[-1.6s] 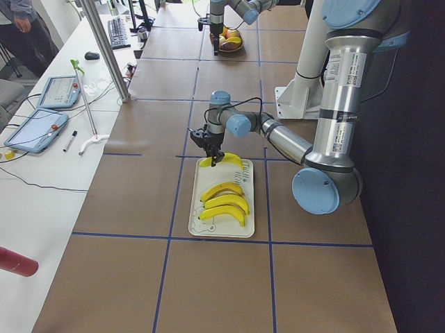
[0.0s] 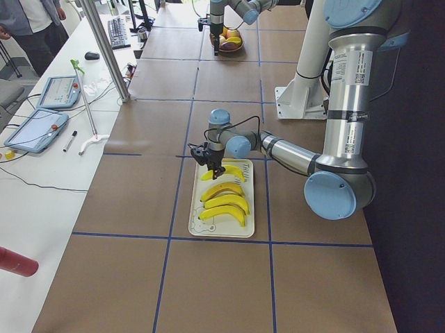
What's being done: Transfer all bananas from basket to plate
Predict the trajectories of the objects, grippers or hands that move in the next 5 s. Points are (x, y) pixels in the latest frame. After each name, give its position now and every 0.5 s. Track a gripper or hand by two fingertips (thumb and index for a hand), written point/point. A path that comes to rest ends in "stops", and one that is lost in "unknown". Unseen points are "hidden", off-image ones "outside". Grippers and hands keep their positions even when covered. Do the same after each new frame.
hand on the left: (10, 35)/(8, 39) (8, 48)/(5, 53) (11, 54)/(8, 59) (18, 55)/(14, 60) (24, 53)/(20, 58) (27, 44)/(24, 49) (29, 41)/(27, 45) (30, 51)/(27, 55) (31, 61)/(27, 65) (35, 64)/(31, 69) (41, 62)/(38, 66)
hand on the right: (60, 17)/(64, 19) (55, 27)/(58, 31) (50, 30)/(53, 34) (45, 28)/(47, 33) (41, 23)/(43, 28) (38, 12)/(42, 15) (35, 3)/(40, 7) outside outside outside outside
robot's left gripper: (215, 179)/(211, 174) (212, 181)/(207, 174) (210, 184)/(202, 169) (200, 201)/(199, 184) (194, 228)/(200, 206) (203, 236)/(207, 212) (205, 238)/(211, 214) (214, 248)/(222, 223) (219, 250)/(224, 225) stops
robot's right gripper: (217, 56)/(216, 48) (217, 56)/(216, 48) (216, 55)/(216, 47) (213, 48)/(212, 39) (211, 30)/(208, 23) (215, 8)/(211, 2) outside (230, 0)/outside stops

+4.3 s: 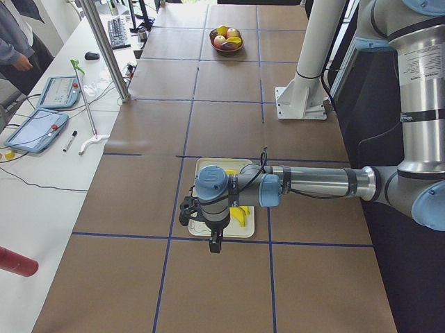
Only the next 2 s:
hand on the left: (31, 66)/(27, 70) (39, 63)/(36, 68) (43, 60)/(39, 65) (46, 58)/(42, 62) (48, 56)/(44, 60)

